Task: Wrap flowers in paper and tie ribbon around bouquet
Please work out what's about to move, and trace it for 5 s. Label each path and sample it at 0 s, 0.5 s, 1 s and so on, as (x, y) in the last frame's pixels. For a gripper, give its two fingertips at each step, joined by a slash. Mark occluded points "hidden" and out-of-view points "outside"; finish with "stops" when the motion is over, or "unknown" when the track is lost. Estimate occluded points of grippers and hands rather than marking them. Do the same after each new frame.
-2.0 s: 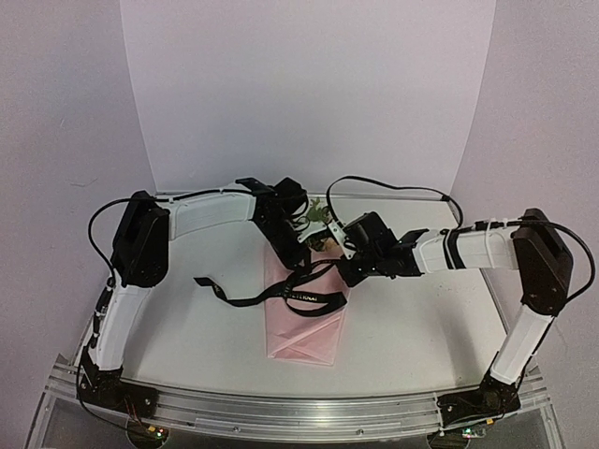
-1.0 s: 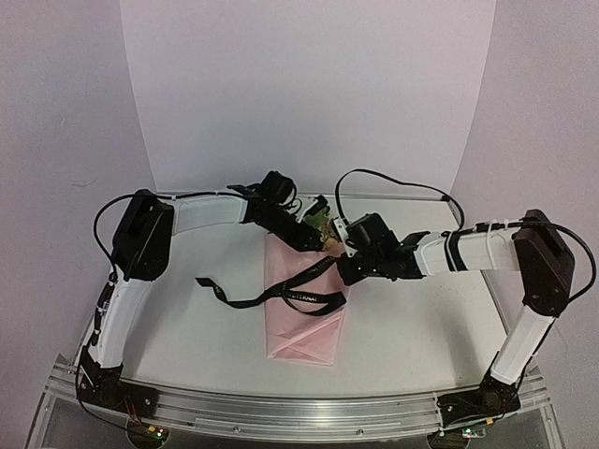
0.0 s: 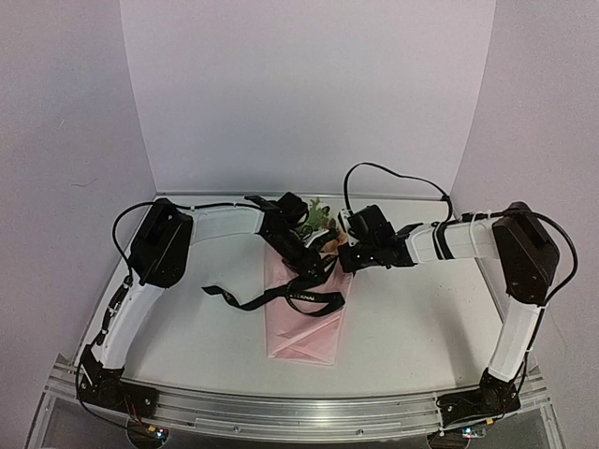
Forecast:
left gripper: (316, 282)/(326, 277) (310, 265)/(319, 261) (315, 264)/(324, 260) (320, 273)/(328, 268) (313, 269)/(321, 264) (303, 260)/(310, 255) (310, 262)/(319, 259) (313, 272)/(322, 268) (314, 283)/(324, 280) (318, 268)/(327, 265) (308, 263)/(316, 260)
right gripper: (338, 252)/(342, 257) (335, 253)/(339, 258) (333, 251)/(336, 257) (331, 247)/(335, 254) (332, 250)/(336, 256) (332, 257)/(338, 263) (332, 269)/(342, 275) (338, 279)/(347, 283) (340, 274)/(345, 279) (340, 273)/(345, 278) (345, 276)/(351, 282)

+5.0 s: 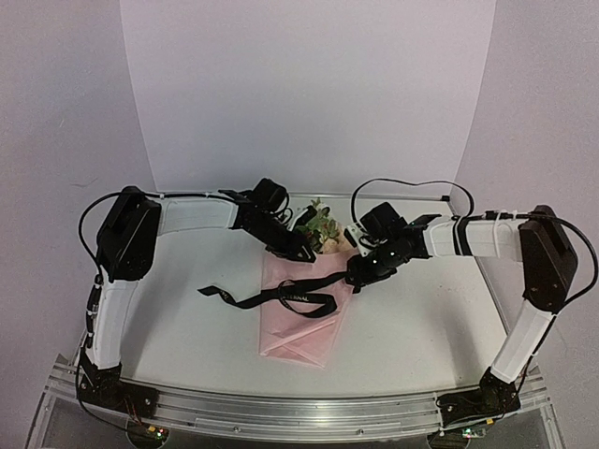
left gripper: (307, 263)/(315, 260) (312, 259)/(320, 256) (316, 265)/(324, 262) (324, 271)/(333, 267) (326, 278)/(338, 273) (328, 272)/(343, 268) (328, 275)/(341, 270) (327, 276)/(340, 271) (325, 277)/(338, 271) (325, 270)/(336, 265) (324, 258)/(330, 254)
right gripper: (345, 276)/(351, 283) (345, 276)/(352, 283) (348, 274)/(355, 281) (351, 270)/(357, 278) (359, 266)/(367, 278) (359, 267)/(368, 279) (356, 266)/(365, 278) (356, 266)/(366, 278) (357, 266)/(367, 279) (348, 268)/(356, 279) (335, 267)/(342, 274)

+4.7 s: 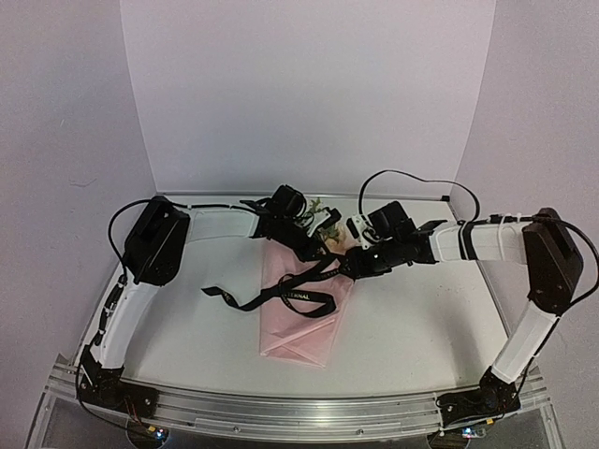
flower bouquet in pink paper: (302, 293) (301, 293) (301, 292) (303, 293) (306, 303) (310, 312) stops
black printed ribbon: (288, 290) (287, 289) (286, 290) (287, 291) (292, 301) (297, 311) stops
left gripper: (326, 261)/(332, 257) (322, 255)/(329, 251) (322, 258)/(328, 255) (322, 263)/(329, 259) (324, 273)/(330, 269) (326, 283)/(331, 279) stops
right gripper: (339, 268)/(346, 276) (332, 266)/(338, 272) (330, 266)/(336, 272) (329, 266)/(335, 273) (331, 273)/(338, 278) (333, 279)/(340, 284) (335, 284)/(342, 289) (336, 287)/(343, 292) (332, 284)/(340, 289) (337, 284)/(344, 288) (348, 287)/(354, 290)

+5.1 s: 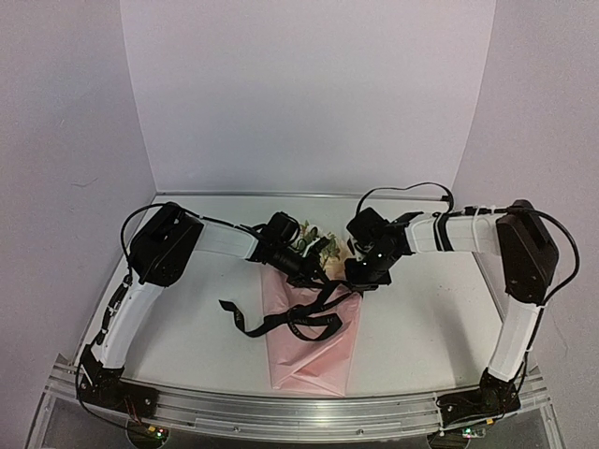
flower bouquet in pink paper: (310, 316) (308, 314) (302, 301) stops
black printed ribbon: (299, 314) (303, 310) (306, 301) (307, 301) (307, 300) (308, 299) (306, 293) (303, 287) (302, 282) (305, 286) (308, 290)
left gripper: (326, 287)/(330, 283) (325, 287)/(329, 283) (324, 280)/(330, 275) (294, 288)/(300, 284) (263, 296)/(269, 293) (233, 304)/(238, 302) (208, 295)/(212, 292) (183, 284)/(188, 281) (169, 276)/(173, 272) (205, 276)/(213, 272) (242, 277)/(252, 271)
right gripper: (350, 287)/(357, 291) (387, 293)/(392, 295) (402, 297)/(407, 298) (402, 297)/(407, 298) (402, 297)/(408, 298) (402, 297)/(408, 297) (417, 299)/(422, 301) (432, 302)/(438, 304) (441, 304)/(447, 305) (412, 294)/(422, 296) (383, 284)/(397, 286)

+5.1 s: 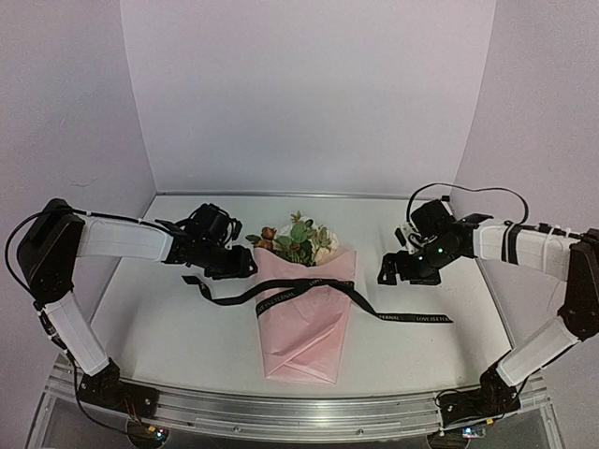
flower bouquet in pink paper: (302, 297) (302, 297) (302, 297) (301, 297) (301, 297) (290, 284) (287, 283) (288, 285) (284, 285) stops
black printed ribbon: (308, 291) (308, 291) (308, 291) (308, 290) (308, 285) (307, 295) (307, 296) (307, 299) (303, 301) (299, 303) (299, 303)
left gripper: (247, 277)/(257, 271) (245, 298)/(258, 286) (251, 305)/(265, 297) (253, 294)/(259, 288) (247, 265)/(252, 259) (168, 284)/(172, 280) (156, 282)/(160, 278) (156, 278)/(161, 273) (157, 268)/(165, 262) (158, 258)/(169, 250) (220, 270)/(232, 265)
right gripper: (379, 283)/(394, 284) (361, 297)/(377, 303) (358, 305)/(367, 315) (358, 301)/(365, 310) (361, 293)/(367, 298) (407, 292)/(411, 297) (427, 297)/(430, 302) (436, 304)/(442, 308) (438, 309)/(450, 310) (441, 313)/(458, 311) (388, 288)/(404, 285)

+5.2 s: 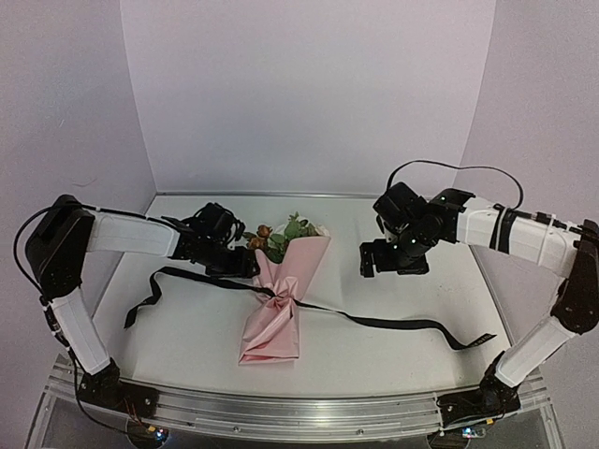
flower bouquet in pink paper: (281, 286) (298, 293) (316, 300) stops
black printed ribbon: (299, 303) (303, 306) (308, 309) (309, 310) (309, 310) (309, 310) (309, 312) (312, 313) (326, 314) (339, 316) (347, 317)
left gripper: (249, 277)/(260, 272) (253, 287)/(264, 279) (257, 297)/(268, 286) (243, 297)/(255, 289) (237, 299)/(249, 293) (247, 308)/(259, 303) (256, 318)/(265, 313) (265, 320)/(271, 313) (289, 308)/(295, 302) (314, 296)/(320, 291) (328, 289)/(334, 284)
right gripper: (363, 276)/(378, 273) (355, 292)/(367, 299) (346, 308)/(356, 324) (353, 313)/(363, 331) (364, 312)/(374, 332) (366, 309)/(377, 329) (364, 305)/(375, 325) (364, 305)/(375, 325) (368, 310)/(378, 328) (371, 315)/(381, 331) (373, 318)/(383, 333)

